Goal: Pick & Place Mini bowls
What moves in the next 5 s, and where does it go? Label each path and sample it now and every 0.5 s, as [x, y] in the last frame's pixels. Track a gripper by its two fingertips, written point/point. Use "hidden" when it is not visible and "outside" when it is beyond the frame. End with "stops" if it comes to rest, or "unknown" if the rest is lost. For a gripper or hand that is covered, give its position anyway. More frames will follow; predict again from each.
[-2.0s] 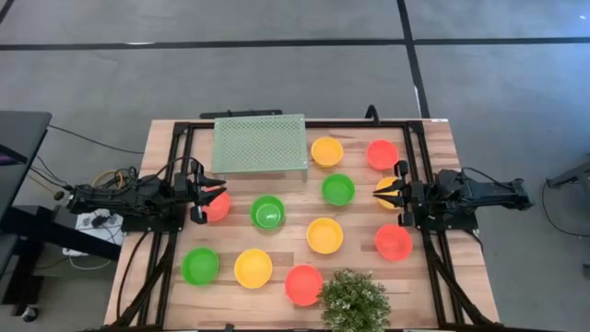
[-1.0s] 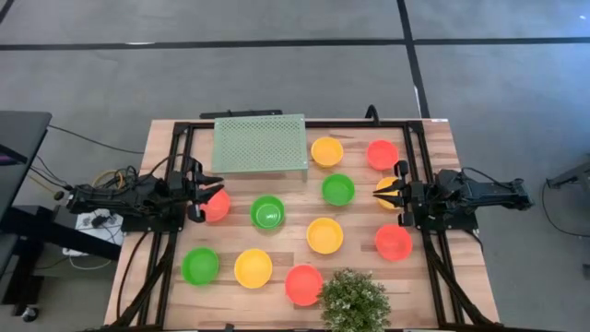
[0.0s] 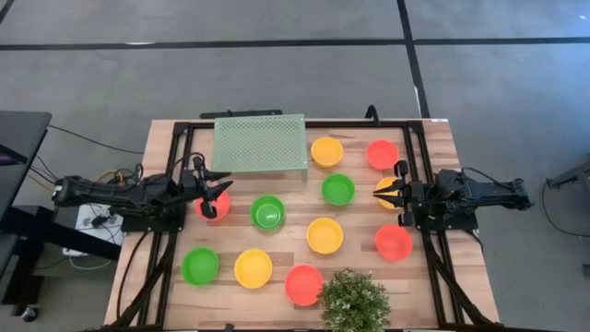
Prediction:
green mini bowl: [267, 212] [267, 212] [267, 212] [267, 212] [267, 212] [264, 211] [256, 201] [248, 188] [238, 156] [226, 140] [228, 140]
robot's left gripper: [232, 174]/[233, 181] [237, 164]/[241, 177] [248, 176]/[250, 187] [252, 189]/[252, 199] [256, 218]/[253, 229] [255, 221]/[253, 229] [258, 226]/[258, 227] [248, 205]/[248, 205] [241, 168]/[241, 168] [233, 157]/[233, 158] [234, 156]/[234, 156]
robot's right gripper: [373, 195]/[373, 193] [373, 194]/[373, 192] [377, 184]/[377, 182] [367, 180]/[367, 176] [341, 188]/[342, 177] stops

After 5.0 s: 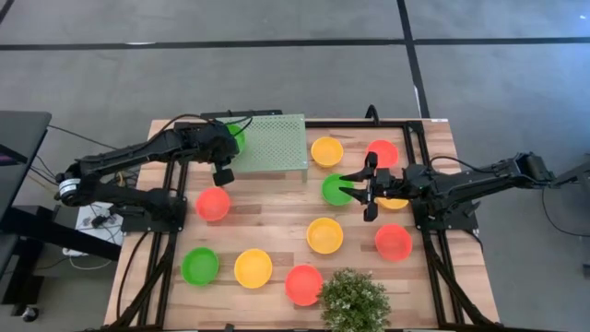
yellow mini bowl: [327, 152] [327, 152] [327, 152] [327, 152] [327, 152] [327, 152] [328, 153] [332, 156] hidden [298, 137] [279, 140]
robot's left gripper: [234, 156]/[234, 156] [232, 147]/[233, 152] [244, 152]/[245, 158] [249, 213]/[247, 219] [253, 228]/[251, 235] [242, 208]/[241, 215] [232, 203]/[231, 211] stops
robot's right gripper: [339, 187]/[340, 178] [339, 186]/[340, 177] [334, 176]/[336, 167] [322, 181]/[324, 173] [321, 170]/[325, 163] [325, 169]/[328, 162] [323, 169]/[326, 163] [328, 165]/[328, 164] [330, 164]/[331, 164] [305, 152]/[305, 152] [273, 165]/[273, 165]

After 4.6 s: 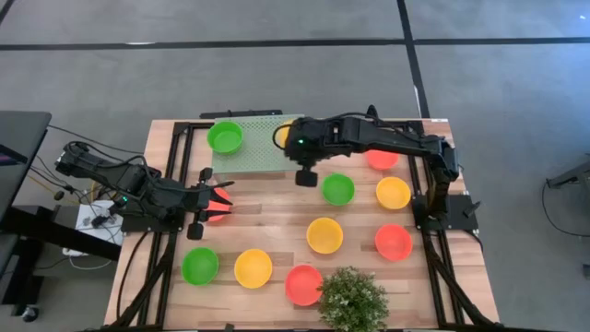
yellow mini bowl: [298, 137] [275, 140] [271, 139] [271, 137] [270, 135] [270, 135] [270, 135] [270, 135] [269, 135] [266, 135] [263, 135]
robot's right gripper: [293, 156]/[293, 156] [272, 161]/[272, 161] [271, 152]/[271, 152] [268, 153]/[268, 150] [275, 148]/[276, 140] [296, 132]/[297, 132] [293, 131]/[293, 130] [293, 131]/[293, 131] [291, 133]/[291, 133] [287, 135]/[287, 135] [285, 136]/[285, 136]

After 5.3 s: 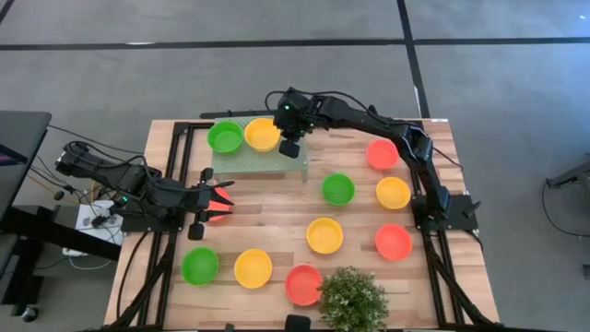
yellow mini bowl: [254, 268] [254, 268] [254, 268] [254, 268] [254, 268] [254, 268] [253, 266] [253, 264] [256, 245] [261, 214] [265, 183]
robot's left gripper: [234, 205]/[233, 212] [235, 206]/[234, 213] [248, 218]/[248, 224] [238, 210]/[239, 216] [244, 228]/[244, 235] [252, 242]/[251, 251] [253, 242]/[252, 247] [253, 243]/[253, 243] [252, 238]/[251, 246] [255, 240]/[255, 240] [259, 162]/[259, 163]
robot's right gripper: [281, 135]/[281, 135] [290, 149]/[290, 149] [302, 168]/[302, 168] [310, 189]/[310, 189] stops

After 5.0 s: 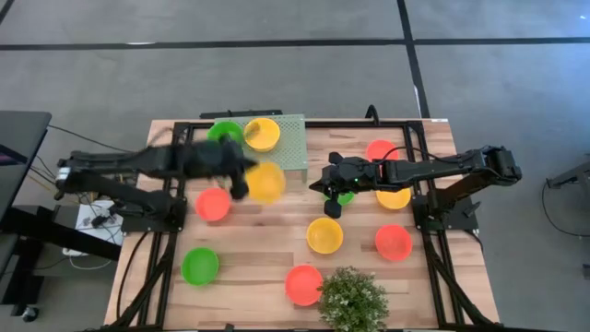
yellow mini bowl: [262, 135] [262, 135] [262, 135] [262, 137] [262, 140] [263, 142] [261, 144] [259, 146] stops
yellow mini bowl: [265, 183] [254, 127] [259, 131] [260, 133] [262, 136] [263, 138] [260, 139] [259, 141] [258, 145] stops
robot's left gripper: [259, 162]/[259, 163] [245, 117]/[245, 117] [249, 121]/[249, 121] [248, 119]/[250, 122] [249, 121]/[249, 121] [252, 125]/[253, 126] [251, 124]/[253, 127] [253, 129]/[253, 129] [251, 134]/[251, 134] [253, 121]/[256, 125] [241, 153]/[242, 158]

